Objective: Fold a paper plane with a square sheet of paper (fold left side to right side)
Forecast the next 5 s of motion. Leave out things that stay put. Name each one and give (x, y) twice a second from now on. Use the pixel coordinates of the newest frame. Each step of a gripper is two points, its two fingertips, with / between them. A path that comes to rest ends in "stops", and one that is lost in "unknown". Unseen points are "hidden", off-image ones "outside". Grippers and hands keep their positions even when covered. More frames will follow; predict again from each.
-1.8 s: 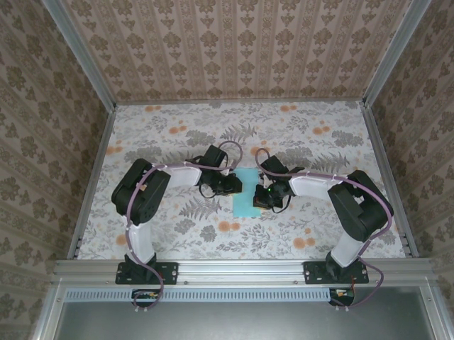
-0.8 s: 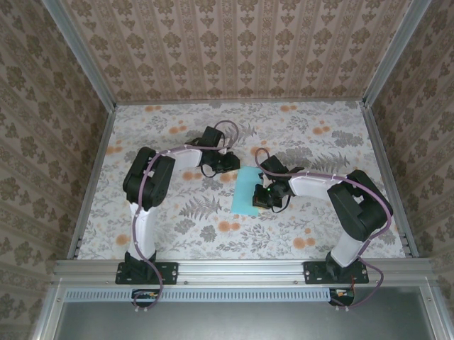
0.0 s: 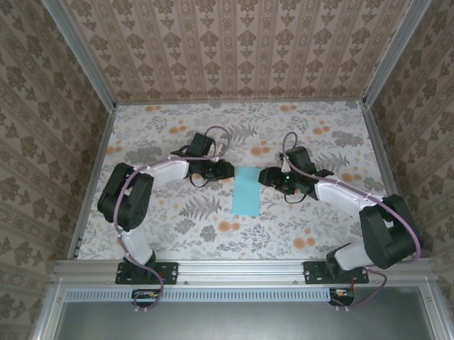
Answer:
robot's left gripper: (229, 176)/(234, 175) (236, 178)/(240, 177) (236, 179)/(239, 178) (236, 179)/(240, 178) (236, 179)/(240, 178) (236, 179)/(240, 178) (233, 175)/(240, 173) (224, 174)/(237, 175) (234, 194)/(251, 206) (245, 195)/(263, 213) (244, 196)/(260, 215)
robot's right gripper: (259, 180)/(271, 185) (261, 187)/(271, 192) (256, 193)/(264, 198) (253, 195)/(260, 200) (249, 194)/(257, 199) (248, 187)/(256, 192) (249, 179)/(256, 184) (250, 174)/(255, 178) (249, 170)/(252, 173) stops

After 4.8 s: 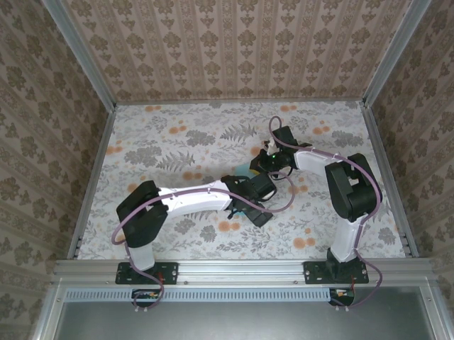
robot's left gripper: (245, 197)/(262, 216) (246, 200)/(256, 212) (251, 205)/(251, 205) (248, 202)/(248, 203) (244, 199)/(244, 199) (243, 198)/(244, 198) (242, 198)/(242, 198) (239, 199)/(239, 199) (239, 197)/(239, 197) stops
robot's right gripper: (250, 170)/(251, 170) (250, 170)/(251, 171) (250, 171)/(251, 172) (259, 160)/(266, 165) (262, 200)/(262, 200) (255, 212)/(255, 212) stops

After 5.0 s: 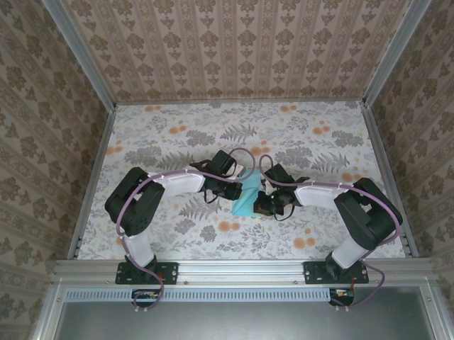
robot's left gripper: (238, 195)/(238, 195) (237, 194)/(237, 194) (237, 195)/(237, 195) (238, 194)/(238, 194) (238, 195)/(238, 195) (238, 195)/(238, 195) (240, 196)/(240, 196) (239, 196)/(241, 197) (236, 190)/(241, 192) (243, 210)/(247, 211) (242, 214)/(246, 215)
robot's right gripper: (255, 212)/(255, 212) (255, 212)/(255, 212) (255, 212)/(255, 212) (255, 212)/(255, 212) (254, 199)/(254, 200) (246, 190)/(246, 190) (246, 194)/(246, 194) (250, 199)/(250, 199) stops

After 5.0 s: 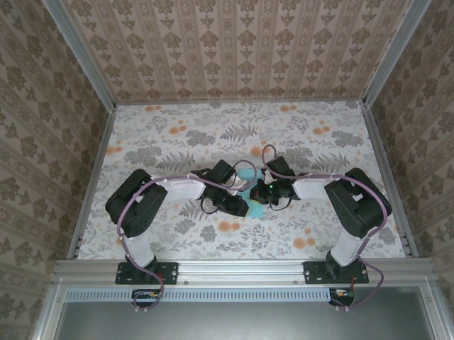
robot's left gripper: (242, 214)/(246, 215) (240, 213)/(244, 215) (234, 216)/(238, 217) (232, 211)/(236, 212) (236, 209)/(240, 210) (235, 208)/(239, 209) (241, 209)/(245, 210) (239, 213)/(242, 214) stops

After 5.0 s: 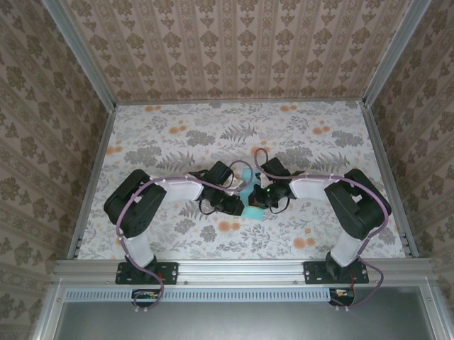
robot's left gripper: (239, 213)/(241, 214) (239, 213)/(242, 213) (240, 212)/(242, 213) (240, 212)/(242, 213) (239, 212)/(242, 213) (249, 205)/(251, 206) (247, 209)/(248, 209) (239, 215)/(241, 215) (229, 206)/(235, 207) (241, 190)/(248, 191) (243, 191)/(244, 191)
robot's right gripper: (250, 205)/(250, 205) (257, 201)/(257, 201) (267, 195)/(267, 195) (269, 189)/(269, 189) (258, 199)/(258, 199) (258, 199)/(258, 199) (258, 199)/(258, 199) (259, 200)/(259, 200) (258, 188)/(262, 190) (263, 183)/(273, 187) (262, 186)/(274, 191)

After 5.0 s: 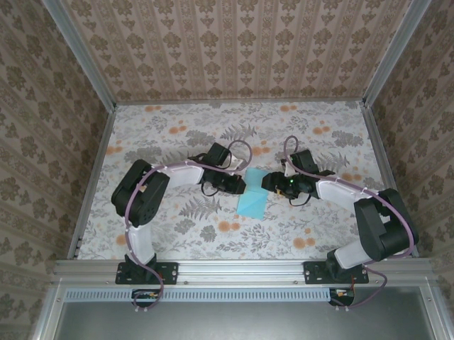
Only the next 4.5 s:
light blue folded paper: (254, 193) (253, 193) (253, 190) (257, 142) (240, 135) (234, 143) (228, 151) (222, 159) (217, 184) (224, 194)
robot's left gripper: (243, 191)/(245, 191) (240, 188)/(241, 188) (229, 180)/(237, 180) (212, 150)/(224, 150) (225, 143)/(231, 145) (233, 145)/(235, 146) (228, 148)/(228, 148) (221, 170)/(221, 170) (215, 184)/(215, 184) (223, 194)/(223, 194)
robot's right gripper: (262, 186)/(275, 191) (253, 190)/(262, 195) (250, 189)/(251, 189) (257, 150)/(257, 150) (242, 142)/(242, 142) (238, 143)/(238, 143) (248, 141)/(251, 140) (296, 156)/(315, 160) (309, 169)/(336, 175) (310, 174)/(337, 181)

